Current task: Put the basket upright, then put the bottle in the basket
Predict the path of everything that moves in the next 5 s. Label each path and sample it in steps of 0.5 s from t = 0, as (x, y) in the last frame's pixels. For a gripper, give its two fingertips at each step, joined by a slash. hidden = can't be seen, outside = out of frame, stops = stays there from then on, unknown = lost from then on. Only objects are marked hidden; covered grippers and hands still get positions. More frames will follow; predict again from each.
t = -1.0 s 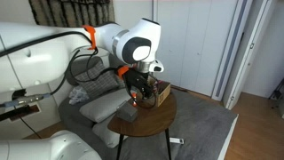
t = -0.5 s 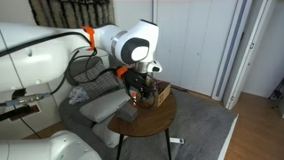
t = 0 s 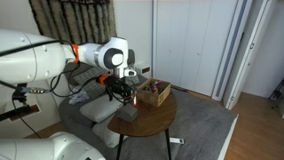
gray mesh basket: (127, 112) (127, 112) (127, 112) (127, 111) (127, 109) (130, 109) (132, 110) stops
gripper: (125, 105)/(112, 101) (123, 102)/(112, 100) (127, 103)/(117, 103) (129, 106)/(122, 106) (130, 105)/(129, 104) (135, 108)/(134, 108) (138, 107)/(134, 105) (140, 96)/(131, 92) (133, 95)/(124, 92) (135, 95)/(126, 92) (138, 95)/(130, 93)

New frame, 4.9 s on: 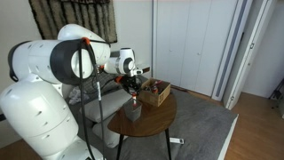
small white and orange bottle: (134, 100) (134, 100) (134, 100) (135, 98) (135, 89) (135, 84) (132, 96) (131, 104) (132, 106) (133, 112) (134, 113)
gripper: (138, 95)/(129, 93) (138, 96)/(131, 94) (138, 97)/(132, 95) (136, 97)/(133, 96) (137, 85)/(134, 84) (138, 80)/(134, 79) (135, 93)/(132, 92) (134, 100)/(131, 98) (135, 103)/(132, 101) (136, 104)/(131, 101) (140, 96)/(130, 91)

